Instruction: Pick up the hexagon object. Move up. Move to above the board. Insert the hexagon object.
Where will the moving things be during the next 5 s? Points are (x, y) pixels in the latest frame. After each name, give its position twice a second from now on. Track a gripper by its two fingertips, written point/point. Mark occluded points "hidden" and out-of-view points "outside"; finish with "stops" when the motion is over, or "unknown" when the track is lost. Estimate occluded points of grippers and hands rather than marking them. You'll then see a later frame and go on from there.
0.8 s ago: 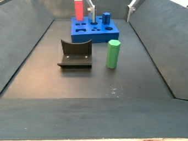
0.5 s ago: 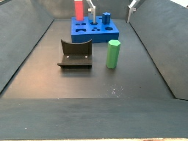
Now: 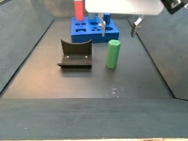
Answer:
green hexagonal peg: (113, 54) (113, 54) (113, 54) (113, 53) (112, 51) (113, 44) (113, 32) (114, 19) (115, 6) hidden hidden
gripper: (105, 36)/(130, 37) (102, 48)/(125, 47) (102, 55)/(124, 54) (108, 54)/(118, 54) (107, 51)/(117, 51) (107, 45)/(117, 45) (108, 33)/(118, 33) (108, 16)/(120, 16) outside outside outside

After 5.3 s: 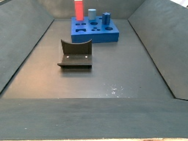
green hexagonal peg: hidden hidden hidden hidden hidden (107, 17) (110, 17) (113, 16) (112, 18) (111, 20) (110, 22)
gripper: outside outside outside outside (104, 9)/(112, 9) (103, 17)/(111, 17) (107, 17)/(115, 17) (110, 17)/(117, 17) (107, 18)/(115, 17) (107, 19)/(114, 19) (107, 24)/(114, 24)

